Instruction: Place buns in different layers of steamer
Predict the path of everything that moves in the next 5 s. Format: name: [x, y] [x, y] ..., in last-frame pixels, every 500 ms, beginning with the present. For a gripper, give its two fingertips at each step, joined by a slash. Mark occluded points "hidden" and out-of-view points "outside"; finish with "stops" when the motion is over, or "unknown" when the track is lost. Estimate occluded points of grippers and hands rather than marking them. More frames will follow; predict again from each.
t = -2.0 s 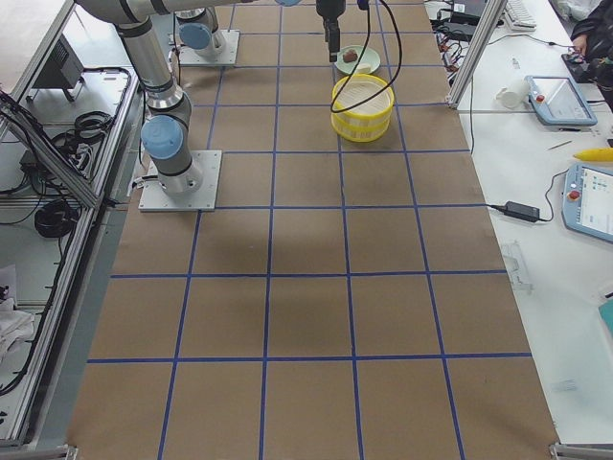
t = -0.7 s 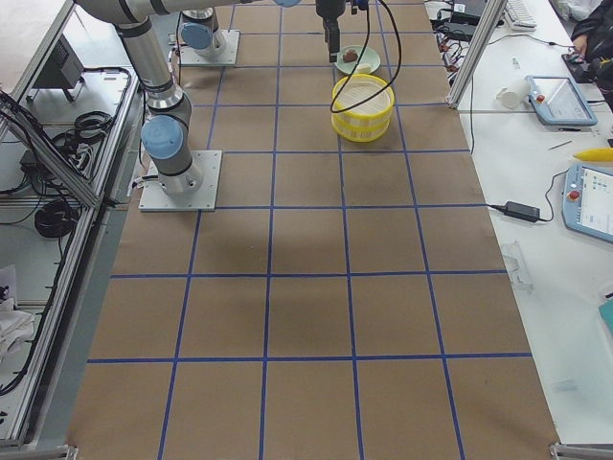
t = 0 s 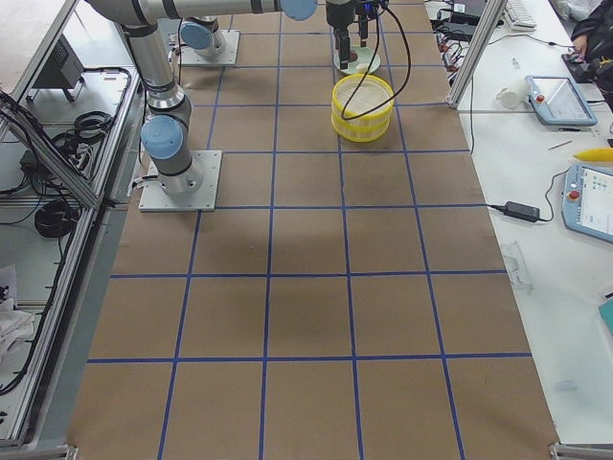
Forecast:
yellow steamer layer with white liner: [363, 101] [363, 101] [363, 101] [363, 101] [363, 101] [363, 101] [363, 101] [363, 100] [363, 98] [367, 104] [373, 121]
robot's left gripper: [358, 33]/[361, 43] [362, 49]/[365, 58] [362, 58]/[364, 66] [361, 61]/[364, 69] [361, 63]/[364, 70] [363, 64]/[364, 66] [365, 46]/[365, 47] [361, 33]/[361, 34] [359, 30]/[360, 31] [359, 31]/[360, 31] [359, 44]/[360, 44]
robot's right gripper: [338, 48]/[342, 66] [350, 67]/[353, 86] [359, 91]/[362, 108] [362, 101]/[364, 119] [362, 107]/[364, 124] [363, 113]/[366, 130] [365, 117]/[367, 129] [362, 126]/[363, 129] [362, 124]/[362, 125] [367, 114]/[367, 116] [374, 143]/[374, 145]

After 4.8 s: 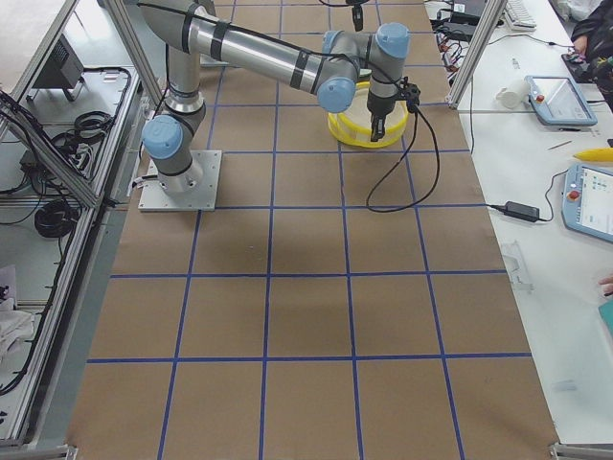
yellow steamer layer with white liner: [374, 116] [373, 129] [372, 142] [371, 145] [371, 145] [371, 144] [372, 131] [373, 110] [375, 96] [366, 99] [363, 101]
robot's left gripper: [360, 39]/[360, 39] [361, 54]/[361, 54] [365, 84]/[365, 85] [362, 98]/[362, 98] [358, 92]/[362, 95] [357, 90]/[362, 93] [360, 78]/[365, 81] [357, 43]/[364, 51] [347, 28]/[355, 40] [344, 39]/[351, 52] [345, 46]/[351, 58]
robot's right gripper: [373, 129]/[373, 131] [374, 157]/[374, 159] [371, 167]/[371, 169] [370, 168]/[370, 170] [370, 167]/[370, 169] [370, 167]/[370, 169] [370, 165]/[370, 167] [372, 143]/[372, 145] [372, 117]/[372, 119] [365, 119]/[365, 121] [360, 122]/[360, 124]

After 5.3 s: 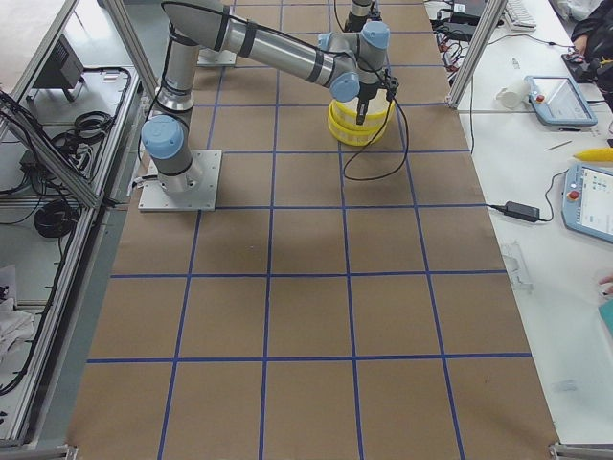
robot's left gripper: [345, 48]/[351, 59] [345, 50]/[351, 60] [346, 56]/[349, 61] [349, 54]/[350, 56] [351, 51]/[351, 52] stops

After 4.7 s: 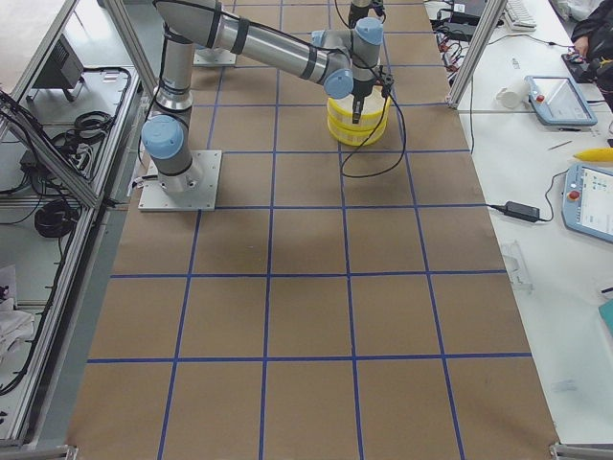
brown bun: hidden hidden hidden hidden hidden hidden hidden [355, 74] [356, 80] [356, 89] [357, 98]
robot's left gripper: [351, 46]/[351, 47] [350, 46]/[350, 47] [351, 45]/[352, 46] [354, 35]/[355, 37] [354, 34]/[355, 36] [358, 36]/[359, 37] [360, 51]/[361, 52] [353, 70]/[354, 71] [359, 83]/[361, 84] [354, 79]/[365, 81] [352, 80]/[364, 81]
robot's right gripper: [355, 122]/[355, 123] [355, 122]/[355, 124] [356, 123]/[355, 125] [356, 122]/[356, 124] [357, 120]/[356, 126] [362, 105]/[361, 119] [352, 82]/[349, 100] [342, 66]/[340, 85] stops

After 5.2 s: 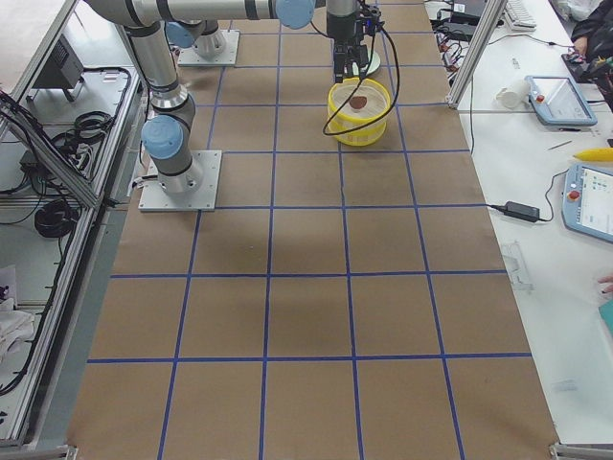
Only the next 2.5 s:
robot's left gripper: [352, 80]/[364, 81] [351, 65]/[361, 69] [340, 13]/[345, 24] outside outside outside
robot's right gripper: [340, 64]/[339, 83] [340, 64]/[339, 82] [341, 60]/[340, 78] [337, 54]/[338, 72] stops

